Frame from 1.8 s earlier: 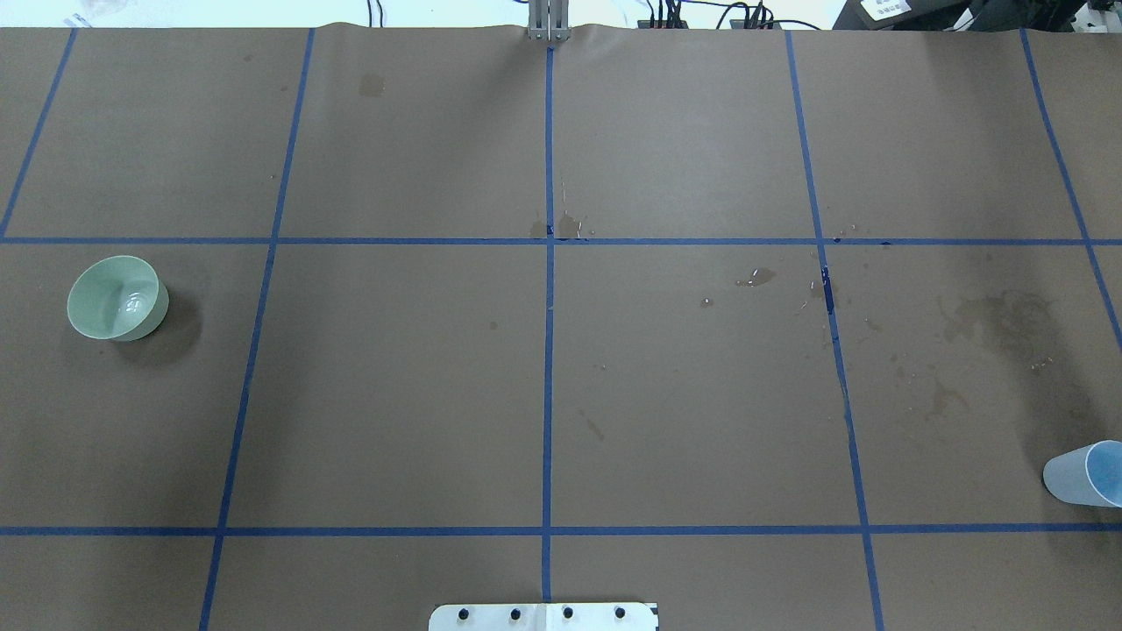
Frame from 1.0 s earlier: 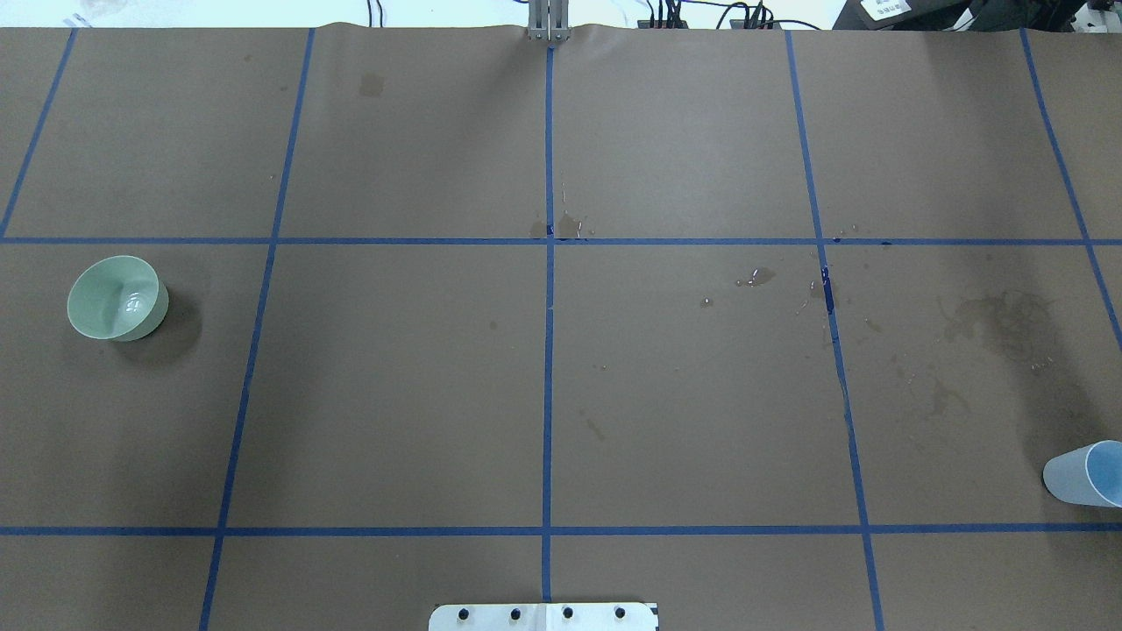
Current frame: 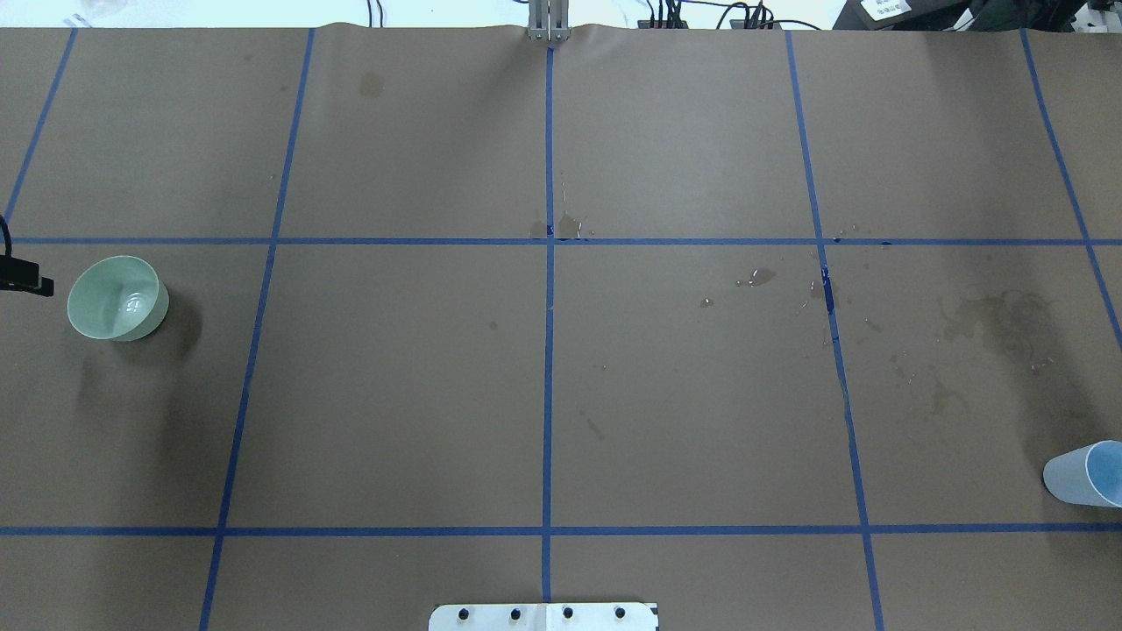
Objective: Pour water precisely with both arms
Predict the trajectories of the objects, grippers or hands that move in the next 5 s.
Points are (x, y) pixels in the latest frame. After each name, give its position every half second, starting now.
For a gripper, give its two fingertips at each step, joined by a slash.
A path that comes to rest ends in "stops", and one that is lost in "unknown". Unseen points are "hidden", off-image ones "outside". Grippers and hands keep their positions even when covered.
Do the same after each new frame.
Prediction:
pale green bowl: (117, 298) (117, 298) (117, 298) (118, 287) (123, 272) (234, 198) (465, 231) (517, 255) (550, 275) stops
robot's left gripper: outside/(46, 288) (29, 283)/(91, 275) (55, 298)/(114, 292) (85, 307)/(100, 306) (87, 285)/(89, 284) (185, 202)/(187, 201) (425, 254)/(427, 253) (507, 283)/(508, 282) (511, 292)/(514, 291) (487, 288)/(536, 263) (451, 259)/(515, 225)

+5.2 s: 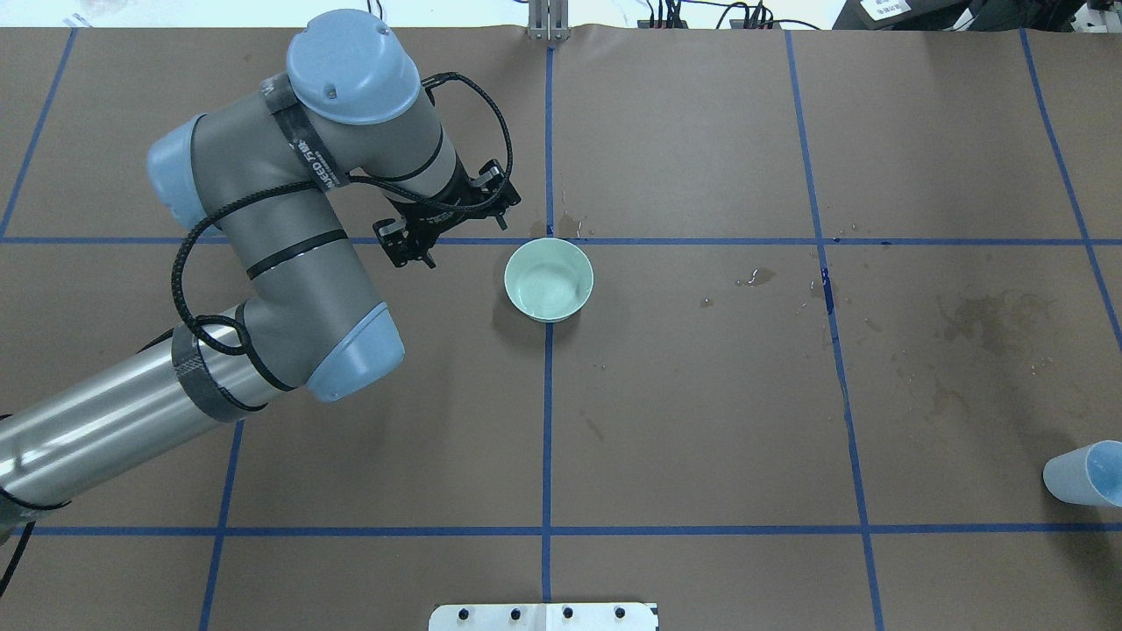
robot's left gripper: (431, 259)/(496, 225) (389, 264)/(457, 228) (384, 262)/(452, 226) (374, 260)/(443, 224) (370, 261)/(438, 225) (368, 262)/(437, 226) (367, 264)/(436, 228) stops
robot's right gripper: outside outside outside outside (1082, 415)/outside (1044, 418)/(1086, 488) (1038, 421)/(1075, 491) (1044, 423)/(1079, 490) (1061, 425)/(1096, 493) (1073, 429)/(1106, 498) (1075, 440)/(1107, 510)

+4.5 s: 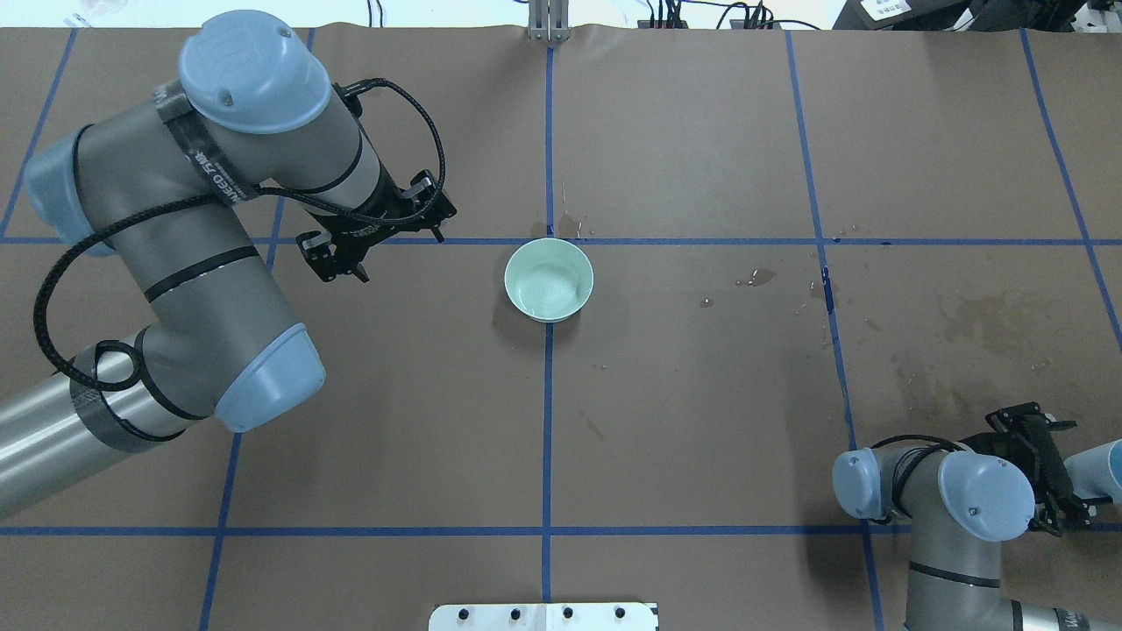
light blue cup: (1103, 473) (1103, 473) (1103, 473) (1104, 473) (1106, 473) hidden hidden hidden hidden hidden (1072, 31)
robot's left gripper: (367, 272)/(436, 237) (367, 272)/(436, 237) (368, 272)/(437, 237) (368, 272)/(437, 237) (368, 272)/(437, 237) (368, 272)/(437, 237) (368, 272)/(437, 237) (371, 271)/(440, 235) (368, 266)/(438, 230) (328, 242)/(401, 213) (296, 230)/(370, 205)
robot's right gripper: (1073, 429)/(1106, 498) (1075, 440)/(1107, 511) (1091, 446)/outside (1112, 447)/outside outside outside outside outside outside outside (1053, 3)/(1115, 11)

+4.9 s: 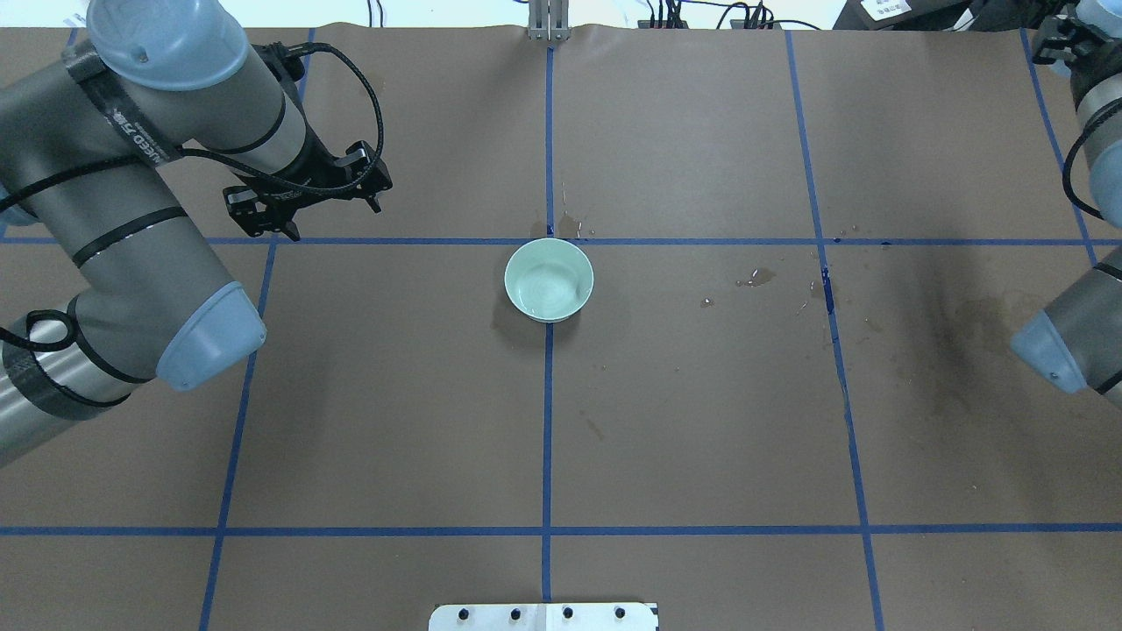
light blue cup: (1087, 28) (951, 58) (815, 87) (690, 162) (660, 237) (633, 262) (604, 273) (593, 291) (594, 317) stops
robot's left gripper: (300, 231)/(374, 206) (269, 207)/(343, 184) (243, 185)/(319, 162) (208, 175)/(285, 154) (134, 169)/(216, 160) (102, 167)/(186, 159) (94, 173)/(178, 165) (90, 175)/(173, 166) (83, 181)/(167, 172) stops
robot's right gripper: (1066, 10)/outside (934, 9)/(989, 4) (779, 79)/(820, 58) (645, 173)/(679, 144) (623, 257)/(653, 224) (615, 290)/(644, 255) (574, 287)/(605, 251) (566, 306)/(598, 270) (570, 331)/(602, 293) stops

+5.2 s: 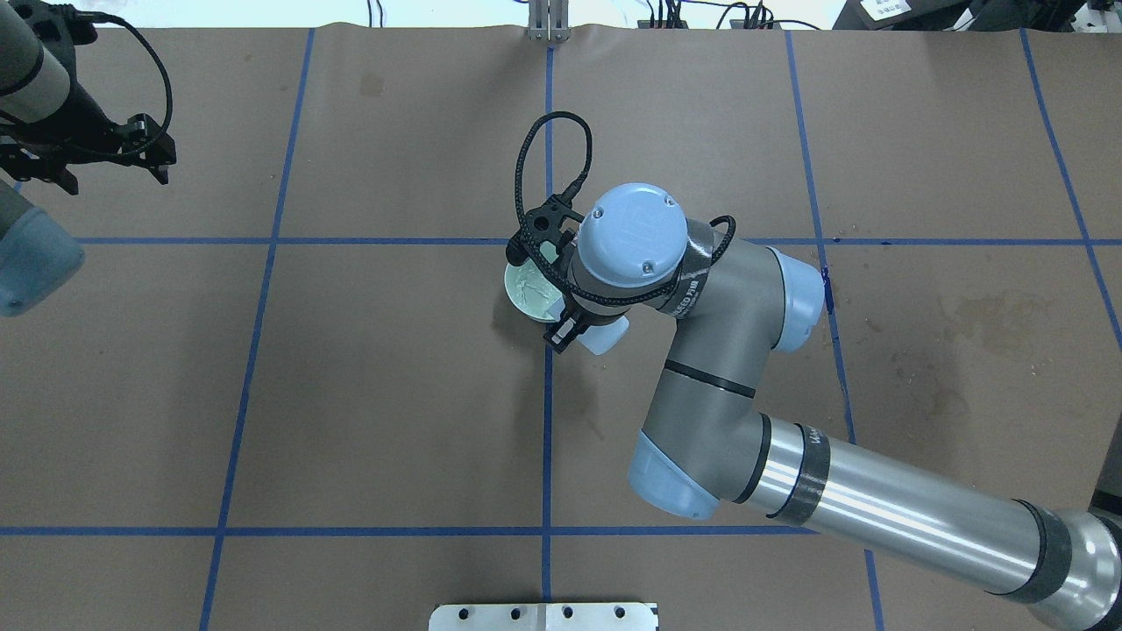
light blue cup: (587, 315) (579, 308) (564, 293) (590, 246) (713, 216) (886, 201) (988, 241) (1022, 263) (1034, 271) stops
robot's right gripper: (563, 334)/(595, 297) (555, 330)/(588, 293) (534, 310)/(569, 276) (534, 262)/(573, 234) (678, 193)/(727, 181) (848, 186)/(903, 187) (963, 228)/(1018, 234) (997, 247)/(1051, 254) (1008, 254)/(1063, 261) stops

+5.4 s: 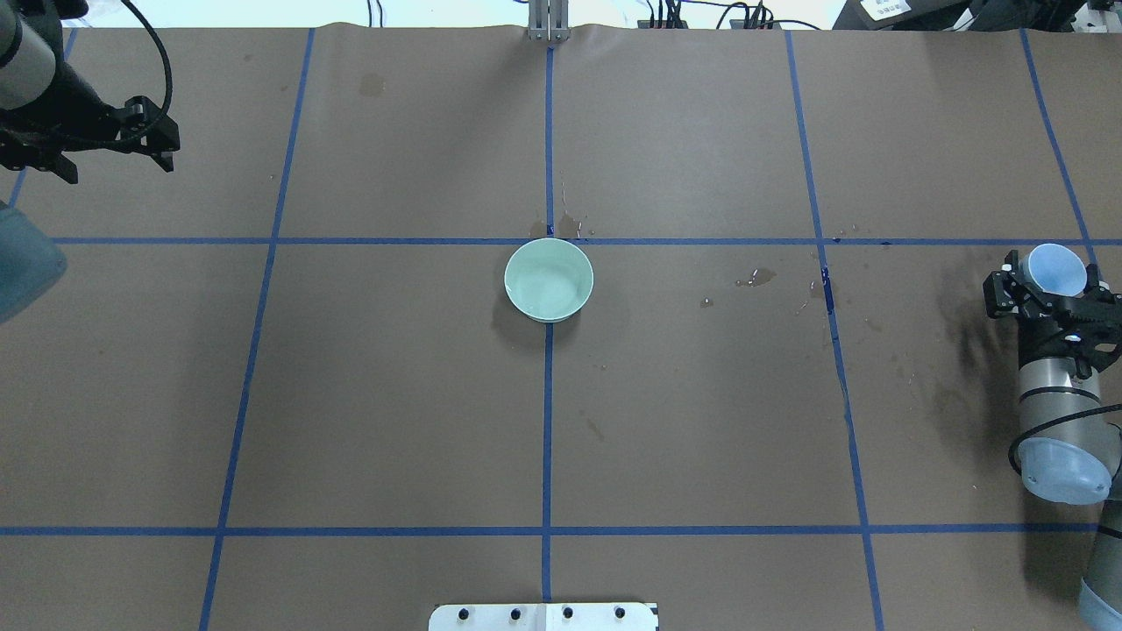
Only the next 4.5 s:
robot's left gripper: (77, 174)/(166, 165) (77, 174)/(166, 165) (76, 174)/(165, 165) (79, 173)/(168, 163) (199, 204)/(281, 189) (373, 232)/(444, 209) (452, 234)/(514, 211) (473, 265)/(534, 246) (480, 289)/(537, 274) (492, 300)/(531, 289)
robot's right gripper: (1014, 252)/(1086, 264) (1030, 253)/(1104, 266) (1050, 249)/outside (1039, 236)/(1117, 248) (1071, 202)/outside outside (1120, 203)/outside (1117, 216)/outside (1117, 224)/outside (1118, 227)/outside

